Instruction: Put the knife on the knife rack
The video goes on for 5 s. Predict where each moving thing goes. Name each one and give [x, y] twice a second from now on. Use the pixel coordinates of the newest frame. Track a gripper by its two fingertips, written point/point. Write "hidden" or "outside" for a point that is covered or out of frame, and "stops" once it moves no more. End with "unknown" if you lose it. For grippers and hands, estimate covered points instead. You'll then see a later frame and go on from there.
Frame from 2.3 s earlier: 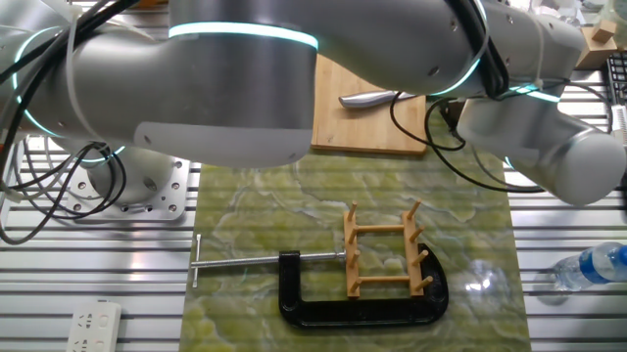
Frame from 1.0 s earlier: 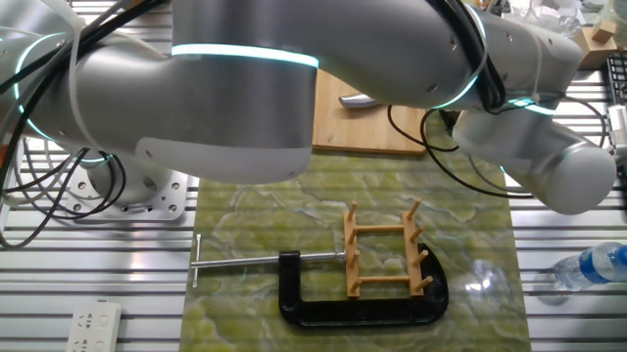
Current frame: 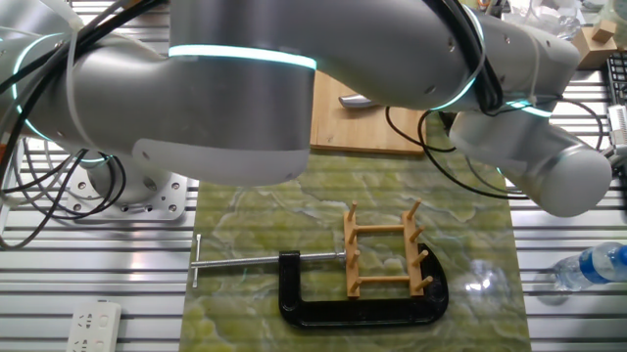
gripper: [436, 83]/[435, 91] [435, 83]/[434, 92] [435, 83]/[433, 91] [434, 83]/[432, 92] [434, 83]/[432, 91] [435, 81]/[433, 90] [434, 79]/[433, 88] [434, 82]/[433, 85] [439, 78]/[439, 80] [439, 74]/[439, 76] [441, 70]/[441, 71]

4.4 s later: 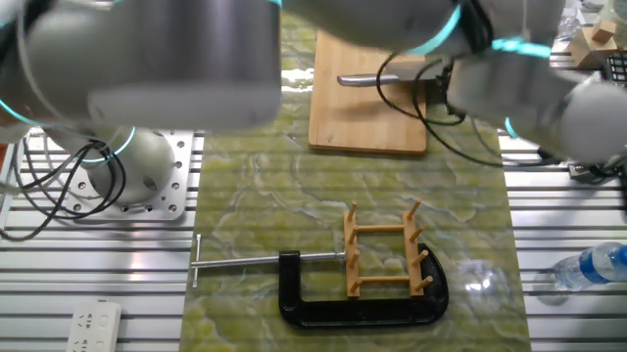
steel cleaver knife: [407, 73] [403, 73] [400, 70] [397, 67] [395, 66] [393, 75] [391, 84] [389, 90] [388, 98] [390, 95] [393, 95]
gripper: [438, 76]/[438, 79] [441, 71]/[441, 72] [441, 69]/[441, 69] [441, 67]/[441, 67] [441, 63]/[441, 64] [435, 67]/[435, 67] [430, 73]/[430, 73] [424, 85]/[424, 85] stops

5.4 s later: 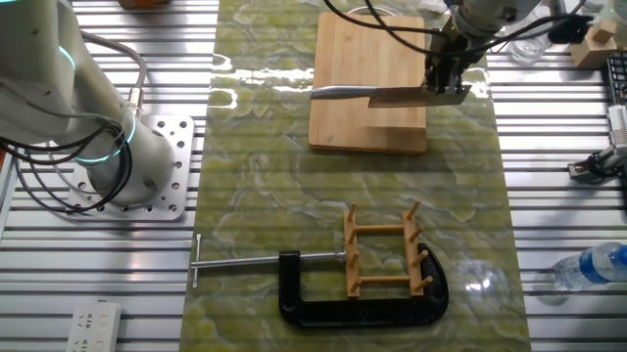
steel cleaver knife: [397, 96] [388, 108] [372, 137] [369, 140] [377, 137] [381, 136] [379, 149] [371, 178] [360, 202] [354, 218] [353, 225]
gripper: [425, 90]/[425, 90] [423, 103]/[423, 104] [407, 129]/[407, 130] [405, 131]/[405, 131] [405, 131]/[405, 131] [406, 131]/[406, 132] [407, 143]/[407, 143] [404, 170]/[404, 171] [393, 195]/[393, 195] [387, 212]/[387, 213] [388, 219]/[388, 220]

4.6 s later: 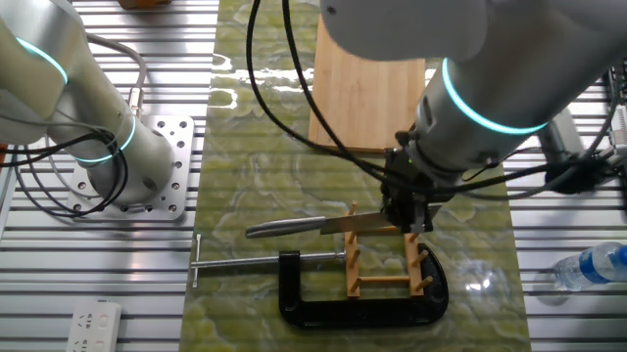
steel cleaver knife: [353, 221] [353, 226] [354, 227] [356, 225] [356, 225] [354, 228] [353, 231] [353, 234] [353, 237] stops
gripper: [387, 214]/[387, 215] [388, 220]/[388, 220] [386, 221]/[386, 221] [387, 219]/[387, 219] [387, 219]/[387, 220] [387, 222]/[388, 222] [387, 227]/[387, 228] [387, 231]/[387, 231] [386, 232]/[386, 232] stops

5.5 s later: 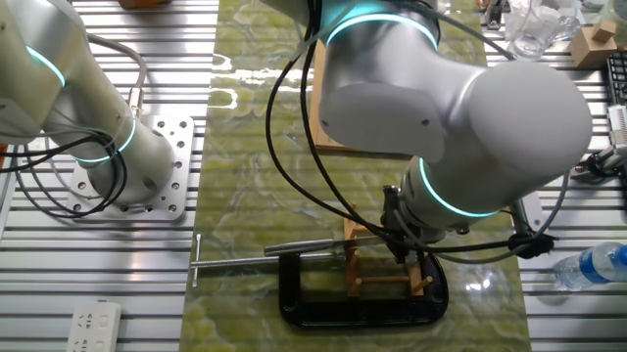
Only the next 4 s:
steel cleaver knife: [354, 242] [354, 243] [354, 243] [353, 244] [355, 248] [361, 261] stops
gripper: [387, 237]/[387, 237] [388, 238]/[388, 238] [390, 238]/[391, 239] [390, 239]/[390, 239] [389, 237]/[389, 240] [387, 227]/[391, 250] [389, 228]/[394, 251] [393, 219]/[397, 243] [396, 187]/[397, 195]

